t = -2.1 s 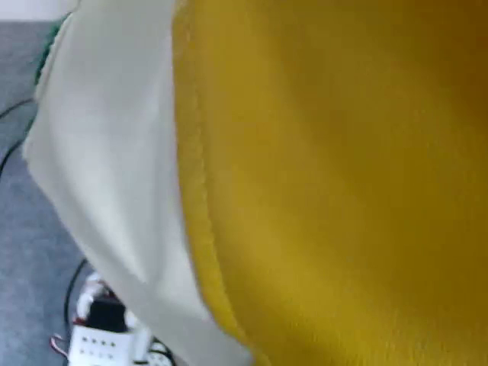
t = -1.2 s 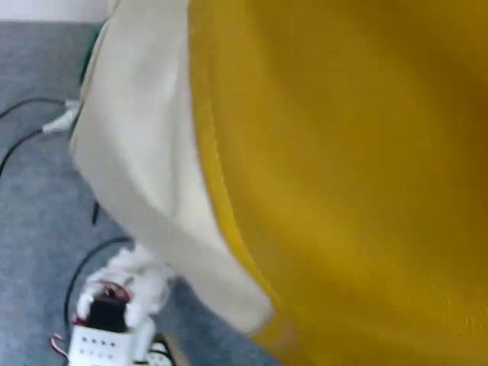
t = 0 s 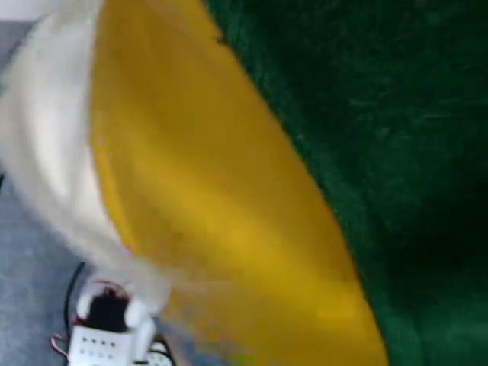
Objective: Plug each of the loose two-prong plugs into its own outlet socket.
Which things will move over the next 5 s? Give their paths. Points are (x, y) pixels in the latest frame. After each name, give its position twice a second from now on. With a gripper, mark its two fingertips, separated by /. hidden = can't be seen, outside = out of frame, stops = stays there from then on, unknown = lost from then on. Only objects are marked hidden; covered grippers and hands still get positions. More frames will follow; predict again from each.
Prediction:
white outlet socket with cord: hidden hidden hidden hidden hidden hidden (108, 136) (119, 137) (126, 137) stops

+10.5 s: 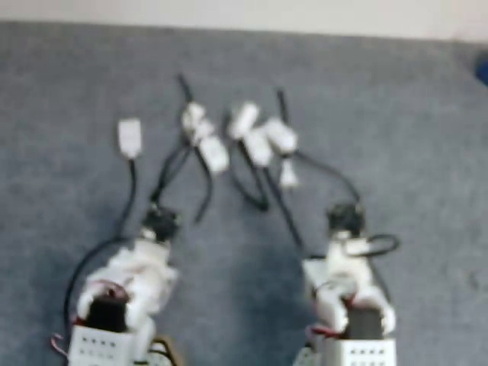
left gripper: (151, 259)/(159, 262) (151, 259)/(159, 262) (103, 207)/(127, 212) (76, 197)/(108, 197) (93, 162)/(116, 168) (111, 153)/(134, 160) (113, 149)/(136, 156) (114, 146)/(137, 152) (115, 148)/(137, 153) (117, 153)/(137, 156) (118, 156)/(138, 160)
right gripper: (325, 254)/(333, 253) (319, 250)/(329, 247) (323, 237)/(335, 233) (332, 205)/(347, 201) (313, 192)/(329, 188) (313, 183)/(330, 179) (308, 186)/(326, 182) (304, 189)/(321, 184) (302, 191)/(320, 187) stops

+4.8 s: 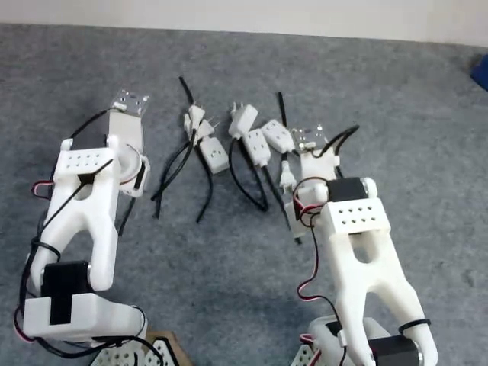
left gripper: (118, 156)/(138, 159) (119, 156)/(139, 160) (109, 151)/(127, 154) (105, 166)/(124, 169) (101, 181)/(120, 185) (100, 191)/(119, 195) (101, 191)/(121, 197) (110, 207)/(122, 211) (114, 223)/(125, 227) (117, 239)/(126, 242) (118, 249)/(127, 251)
right gripper: (302, 194)/(319, 189) (302, 194)/(319, 189) (302, 193)/(319, 188) (314, 201)/(332, 197) (327, 208)/(344, 206) (332, 216)/(348, 215) (327, 226)/(341, 223) (321, 224)/(335, 222) (331, 201)/(344, 201) (327, 221)/(339, 220) (325, 233)/(335, 231)

